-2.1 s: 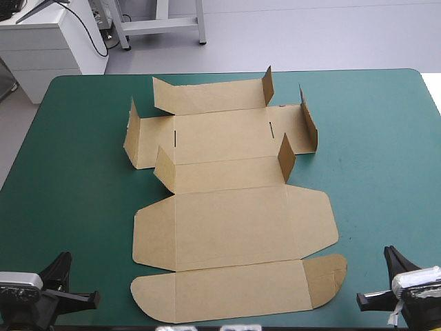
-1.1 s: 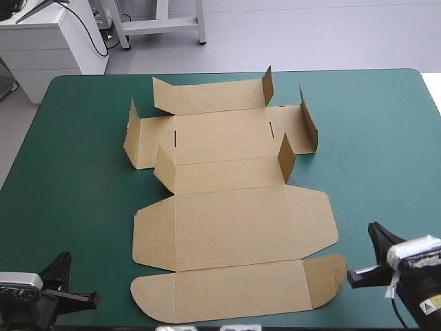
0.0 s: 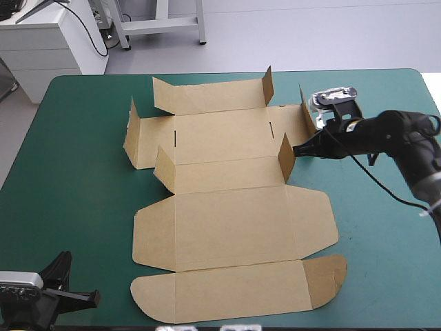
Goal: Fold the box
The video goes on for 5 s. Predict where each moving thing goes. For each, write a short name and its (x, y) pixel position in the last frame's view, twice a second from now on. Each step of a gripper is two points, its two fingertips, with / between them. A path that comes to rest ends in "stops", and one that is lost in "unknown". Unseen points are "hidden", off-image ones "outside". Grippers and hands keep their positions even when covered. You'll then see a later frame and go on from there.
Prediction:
brown cardboard box: (232, 199) (232, 199) (232, 199) (232, 199) (238, 205) (247, 205) (245, 216) stops
right gripper: (294, 151)/(314, 138) (274, 142)/(301, 139) (273, 139)/(294, 139) (272, 156)/(298, 150) (282, 155)/(287, 152) (274, 140)/(277, 137) (252, 145)/(253, 141) (242, 146)/(244, 142) (254, 127)/(267, 120) (267, 107)/(290, 98) (309, 147)/(334, 134)

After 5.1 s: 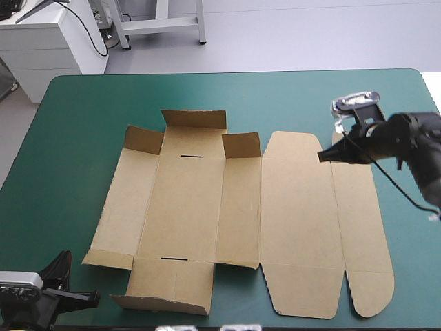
brown cardboard box: (243, 216) (243, 216) (243, 216) (243, 216) (243, 216) (243, 216) (245, 216) (244, 217) (236, 216) (223, 213) (221, 213)
left gripper: (68, 251)/(98, 294) (65, 237)/(94, 278) (75, 212)/(97, 241) (95, 194)/(99, 201) (92, 199)/(100, 196) (113, 209)/(126, 202) (128, 208)/(136, 203) (129, 205)/(133, 202) (131, 183)/(134, 181) (151, 136)/(154, 138) (184, 116)/(185, 120)
right gripper: (319, 157)/(345, 143) (332, 230)/(356, 209) (341, 259)/(363, 227) (343, 263)/(365, 227) (343, 269)/(364, 236) (343, 274)/(363, 240) (343, 274)/(363, 241) (343, 274)/(363, 241) (343, 273)/(363, 240) (342, 272)/(363, 242) (342, 272)/(362, 244)

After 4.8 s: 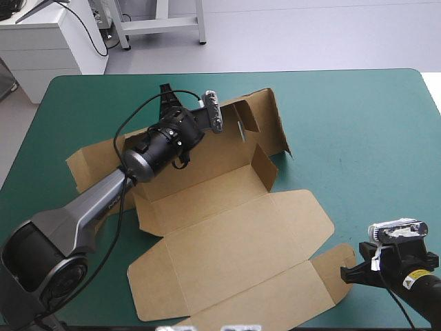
brown cardboard box: (217, 212) (226, 215) (231, 221) (229, 222) stops
left gripper: (170, 116)/(172, 119) (201, 117)/(202, 121) (213, 130)/(213, 134) (211, 135)/(211, 139) (212, 134)/(212, 139) stops
right gripper: (342, 273)/(362, 244) (342, 271)/(362, 245) (344, 265)/(364, 240) (336, 175)/(363, 158) (317, 113)/(344, 103) (306, 136)/(325, 132) (303, 177)/(319, 162) (303, 207)/(309, 183) (307, 193)/(311, 172) (317, 144)/(332, 128) (311, 126)/(335, 114)

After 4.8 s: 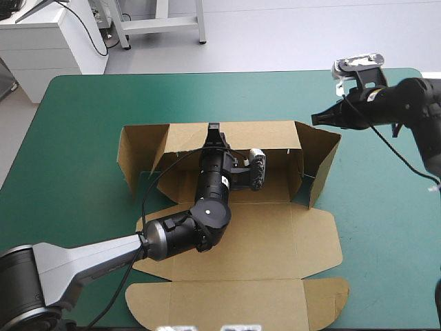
brown cardboard box: (229, 225) (229, 225) (228, 225) (227, 225) (226, 225) (226, 225) (229, 225) (232, 224) (237, 216) (242, 210) (242, 210)
left gripper: (215, 134)/(215, 139) (215, 134)/(215, 139) (215, 134)/(215, 139) (215, 134)/(215, 139) (214, 134)/(214, 139) (213, 134)/(213, 139) (212, 134)/(212, 139) (215, 127)/(214, 151) (230, 147)/(225, 182) (237, 166)/(228, 217) (199, 175)/(186, 255)
right gripper: (312, 120)/(338, 107) (311, 133)/(331, 124) (309, 152)/(324, 144) (307, 189)/(312, 169) (303, 208)/(294, 183) (283, 207)/(275, 185) (270, 190)/(274, 169) (274, 182)/(288, 172) (274, 169)/(288, 161) (275, 158)/(288, 151) (276, 158)/(288, 150)

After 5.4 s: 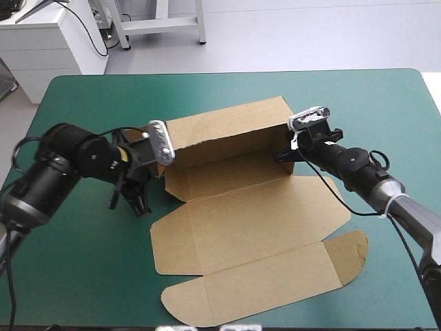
brown cardboard box: (242, 210) (242, 210) (246, 215) (249, 215) (246, 218) (249, 223) (253, 220) (252, 217) stops
left gripper: (139, 162)/(146, 215) (60, 161)/(74, 173) (55, 169)/(68, 173) (59, 168)/(70, 170) (67, 172)/(77, 174) (69, 171)/(78, 173) stops
right gripper: (276, 158)/(288, 150) (275, 159)/(288, 152) (279, 147)/(289, 143) (290, 133)/(296, 132) (296, 139)/(301, 138) (301, 146)/(306, 145) (299, 140)/(309, 139) (298, 136)/(319, 136) (296, 134)/(325, 136) (294, 146)/(319, 147) (293, 157)/(313, 159)

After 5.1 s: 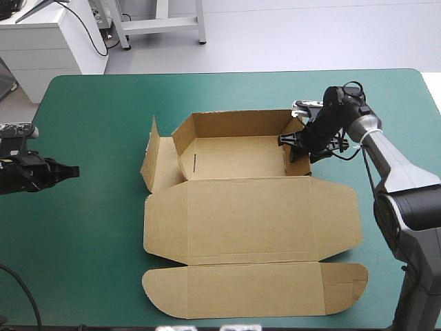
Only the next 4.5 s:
brown cardboard box: (251, 215) (255, 218) (258, 199) (269, 179) (271, 178) (272, 178) (274, 178) (272, 178) (270, 179) (266, 180)
left gripper: (70, 170)/(79, 171) (70, 170)/(80, 171) (72, 168)/(81, 168) (83, 162)/(91, 160) (117, 152)/(123, 149) (152, 141)/(155, 137) (179, 131)/(181, 128) (184, 129)/(186, 124) (189, 132)/(191, 127) (188, 131)/(190, 126)
right gripper: (292, 160)/(312, 161) (297, 155)/(305, 153) (300, 132)/(306, 129) (315, 112)/(321, 110) (314, 112)/(320, 110) (313, 112)/(319, 110) (312, 112)/(319, 110) (306, 111)/(312, 109) (300, 110)/(306, 108) (293, 112)/(299, 110)

